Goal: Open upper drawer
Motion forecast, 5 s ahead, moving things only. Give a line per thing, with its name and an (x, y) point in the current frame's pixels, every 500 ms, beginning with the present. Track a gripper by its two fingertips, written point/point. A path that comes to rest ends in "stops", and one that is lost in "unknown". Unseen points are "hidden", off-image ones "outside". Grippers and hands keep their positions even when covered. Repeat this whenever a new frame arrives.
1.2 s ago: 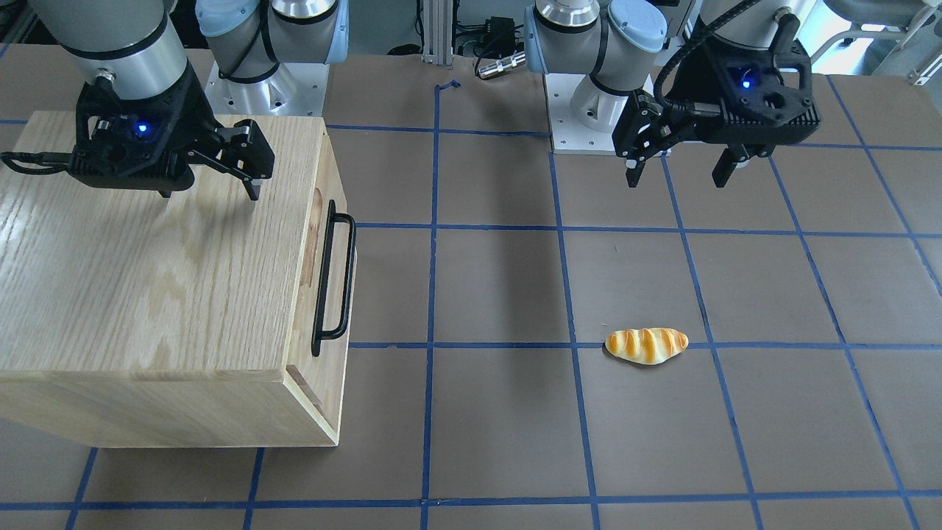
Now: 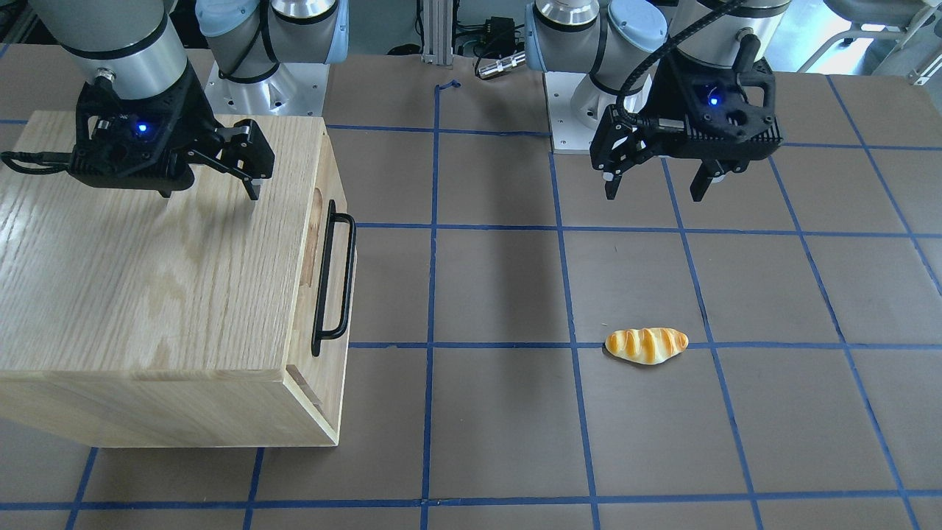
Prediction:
wooden upper drawer with black handle: (230, 274) (230, 274) (230, 274) (230, 274) (230, 274) (230, 274) (230, 274) (239, 274) (261, 274) (296, 274) (331, 274)
robot's left gripper: (692, 197)/(613, 196) (674, 222)/(600, 222) (605, 286)/(537, 286) (459, 294)/(394, 288) (409, 281)/(345, 271) (404, 285)/(340, 276) (401, 286)/(338, 276) (413, 291)/(349, 282) (432, 301)/(369, 293) (467, 311)/(405, 306) (520, 315)/(460, 312)

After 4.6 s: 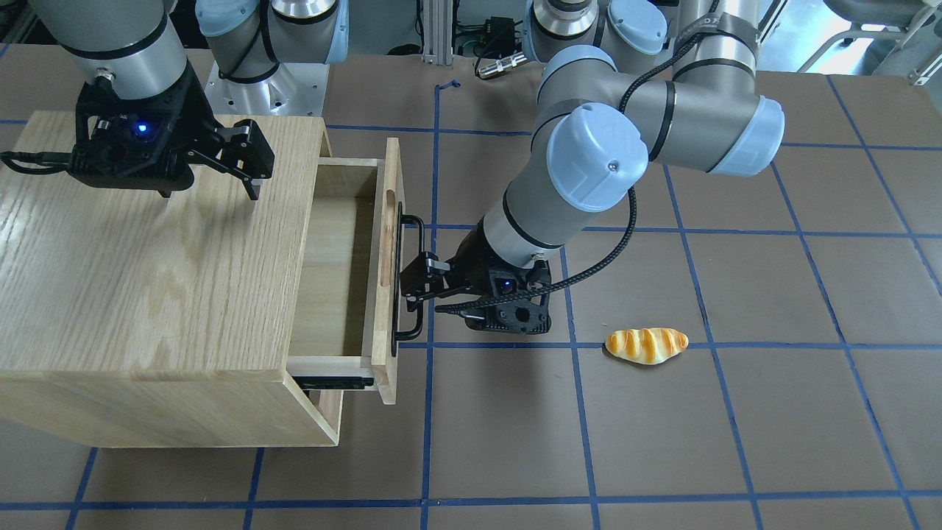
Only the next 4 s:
wooden upper drawer with black handle: (300, 274) (335, 274) (370, 274) (395, 274) stops
robot's left gripper: (474, 312)/(413, 308) (526, 315)/(466, 312) (560, 311)/(502, 308) (588, 285)/(527, 282) (667, 189)/(594, 186) (701, 167)/(625, 167) (710, 183)/(631, 184) (708, 183)/(630, 183) (702, 181)/(624, 179)

